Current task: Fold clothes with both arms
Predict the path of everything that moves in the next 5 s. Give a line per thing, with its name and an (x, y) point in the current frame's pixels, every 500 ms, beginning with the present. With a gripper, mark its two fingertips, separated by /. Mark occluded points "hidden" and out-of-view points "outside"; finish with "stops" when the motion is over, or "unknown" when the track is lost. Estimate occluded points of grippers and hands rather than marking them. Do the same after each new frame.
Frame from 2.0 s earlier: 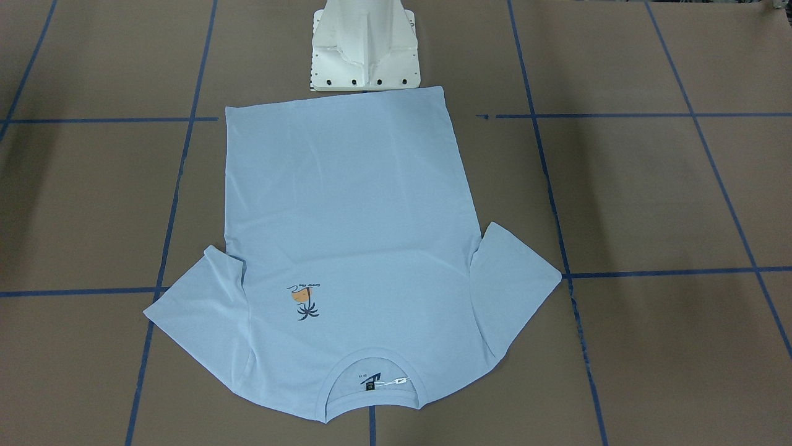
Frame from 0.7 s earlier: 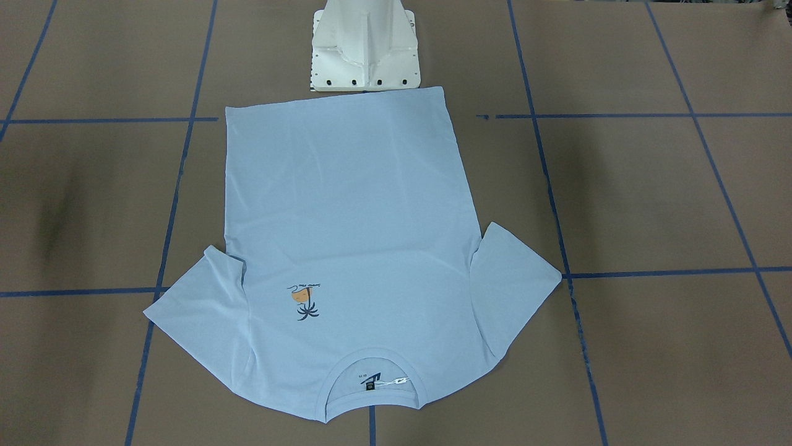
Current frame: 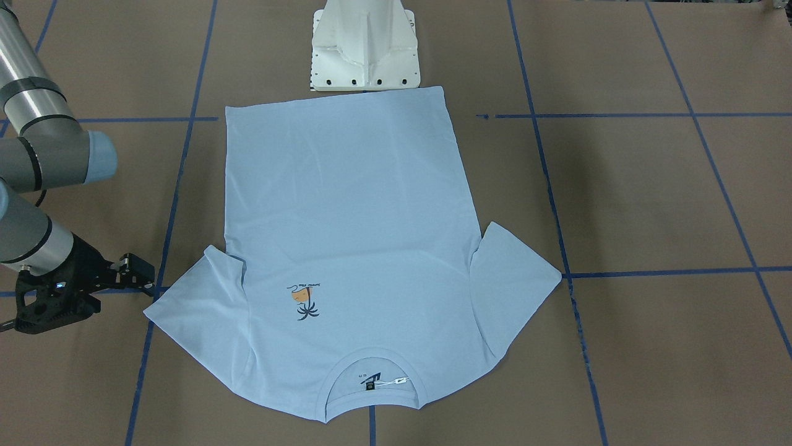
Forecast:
robot's left gripper: outside outside outside outside outside outside outside outside (744, 275)/(696, 273) (602, 270)/(562, 276) (560, 270)/(524, 277)
robot's right gripper: (151, 293)/(100, 309) (171, 299)/(122, 313) (170, 303)/(132, 313) (161, 311)/(155, 312) (181, 312)/(181, 312) (270, 304)/(269, 304) (324, 338)/(321, 339) (345, 327)/(302, 338) (288, 296)/(234, 300) (191, 295)/(134, 300) (173, 292)/(116, 302)

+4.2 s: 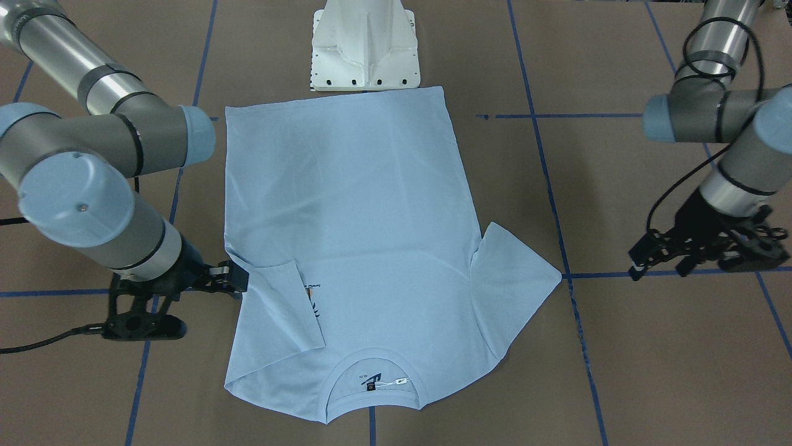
robot's left gripper: (672, 275)/(628, 278) (567, 268)/(529, 275) (565, 273)/(529, 280) (573, 275)/(539, 282) (569, 277)/(543, 283) (552, 281)/(551, 281) (525, 276)/(525, 277) (458, 299)/(457, 299) (418, 304)/(417, 304) (412, 302)/(409, 302) (420, 289)/(389, 295)
robot's right gripper: (235, 293)/(180, 295) (174, 293)/(116, 302) (174, 291)/(117, 301) (179, 289)/(122, 300) (180, 289)/(123, 299) (179, 289)/(122, 299) (177, 288)/(121, 298) (174, 285)/(118, 295) (174, 280)/(118, 291) (177, 279)/(122, 289) (188, 273)/(135, 283)

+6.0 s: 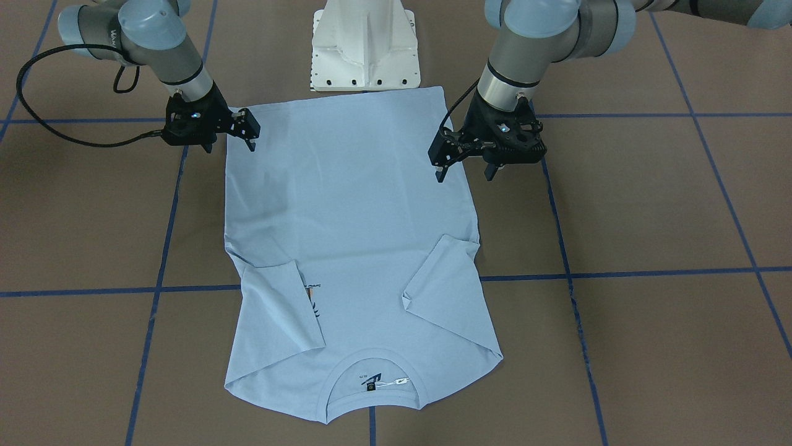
robot's left gripper: (484, 180)/(439, 181) (484, 174)/(438, 174) (484, 173)/(439, 172) (485, 173)/(440, 173) (485, 173)/(440, 173) (490, 173)/(445, 174) (479, 128)/(441, 133) (454, 97)/(421, 106) (452, 93)/(421, 104) (456, 94)/(429, 104) (453, 91)/(428, 101)
robot's right gripper: (252, 151)/(212, 153) (249, 119)/(211, 121) (246, 116)/(211, 117) (247, 116)/(216, 118) (234, 120)/(230, 120) stops

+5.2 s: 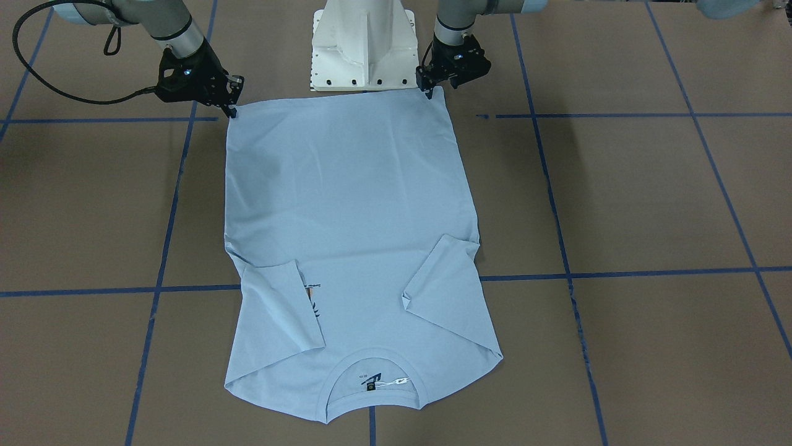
light blue T-shirt: (355, 256) (355, 256) (355, 256) (356, 254) (357, 250) (354, 234) (347, 210) (346, 219) (348, 241) (349, 256) (350, 265)
robot's left gripper: (451, 89)/(428, 98) (449, 89)/(427, 98) (443, 91)/(430, 96) (437, 90)/(436, 91) (439, 79)/(438, 80) (443, 68)/(442, 68) (443, 50)/(442, 50) (452, 65)/(451, 65) (473, 116)/(471, 116) (493, 176)/(491, 176) (496, 244)/(494, 244)
robot's right gripper: (234, 116)/(233, 116) (233, 117)/(232, 117) (231, 118)/(231, 118) (230, 119)/(229, 119) (231, 117)/(230, 117) (223, 85)/(222, 86) (224, 47)/(224, 47) (232, 69)/(232, 69) (223, 132)/(222, 132) (216, 206)/(216, 206) (216, 266)/(215, 266)

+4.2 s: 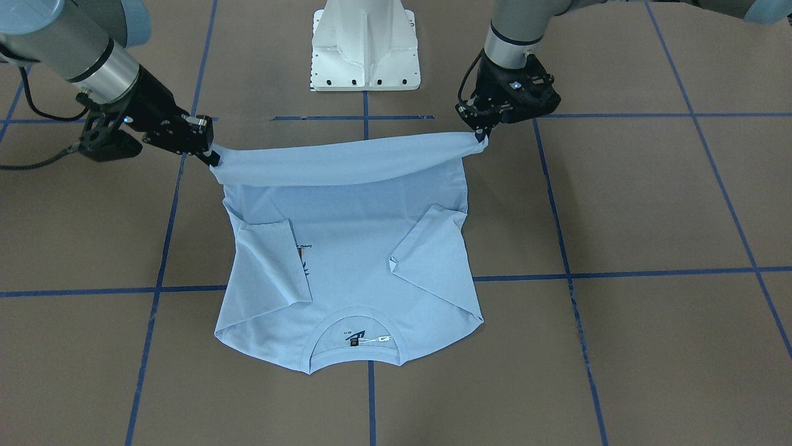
light blue T-shirt: (349, 251) (350, 260) (350, 269) (350, 272) stops
robot's left gripper: (483, 146)/(482, 146) (494, 205)/(493, 205) (498, 271)/(497, 271) (489, 299)/(487, 300) (484, 316)/(483, 317) (486, 317)/(482, 319) (504, 307)/(466, 321) (509, 286)/(465, 301) (507, 277)/(462, 292) (511, 273)/(468, 288) (511, 272)/(467, 287)
robot's right gripper: (217, 168)/(216, 168) (217, 239)/(216, 239) (216, 281)/(215, 281) (220, 306)/(219, 306) (221, 327)/(220, 326) (224, 328)/(223, 327) (235, 325)/(200, 318) (250, 261)/(210, 259) (247, 224)/(208, 224) (251, 214)/(215, 214) (245, 211)/(232, 211)

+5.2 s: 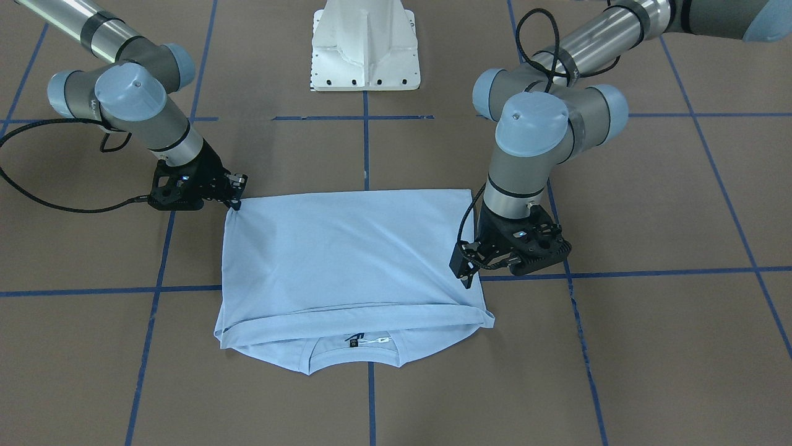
light blue T-shirt: (350, 275) (326, 237) (303, 198) (296, 188) (294, 185) (293, 185) (293, 185) (293, 185) (299, 185) (306, 186) (312, 187)
robot's left gripper: (509, 271)/(466, 286) (508, 270)/(464, 284) (504, 267)/(460, 281) (485, 248)/(443, 260) (457, 189)/(423, 204) (431, 157)/(405, 172) (433, 156)/(411, 170) (431, 157)/(412, 169) (426, 161)/(417, 166) (421, 161)/(421, 161) (440, 176)/(439, 176)
robot's right gripper: (237, 206)/(236, 206) (239, 168)/(238, 168) (237, 100)/(236, 100) (243, 78)/(230, 80) (252, 103)/(215, 108) (245, 118)/(208, 122) stops

